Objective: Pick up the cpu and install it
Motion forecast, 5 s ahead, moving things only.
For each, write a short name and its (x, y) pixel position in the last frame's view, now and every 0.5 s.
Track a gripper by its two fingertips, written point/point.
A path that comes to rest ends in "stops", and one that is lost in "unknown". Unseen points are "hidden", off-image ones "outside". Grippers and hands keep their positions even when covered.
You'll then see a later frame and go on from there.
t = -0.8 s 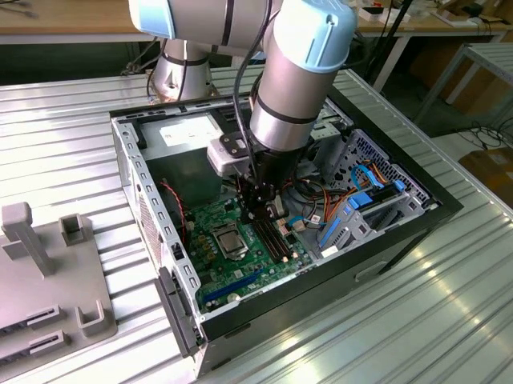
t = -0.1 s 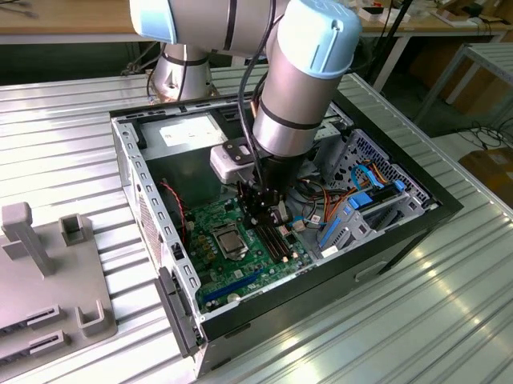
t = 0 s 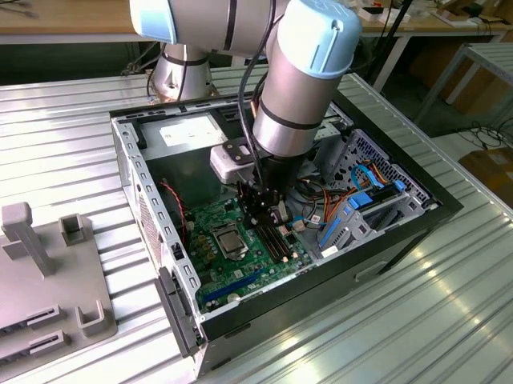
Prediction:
metal CPU socket lever: (240, 225) (240, 227) (241, 229) (241, 231) (241, 233) (241, 235) stops
gripper: (250, 226)/(250, 227) (249, 230)/(250, 230) (250, 232)/(250, 232) (251, 235)/(251, 235) (251, 237)/(251, 238) (252, 240)/(252, 240) (253, 242)/(253, 242) stops

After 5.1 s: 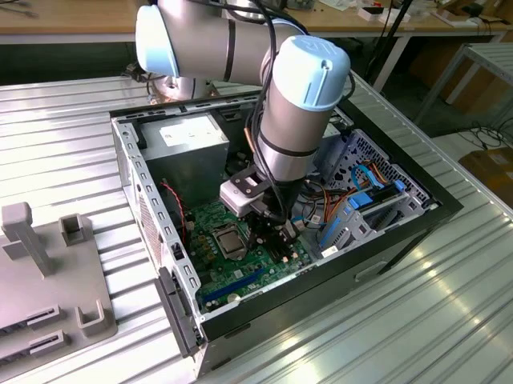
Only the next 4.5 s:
gripper: (254, 245)/(255, 245) (256, 246)/(256, 246) (257, 246)/(257, 246) (258, 243)/(258, 244) (257, 241)/(257, 241) (249, 242)/(250, 242) (243, 240)/(244, 240) stops

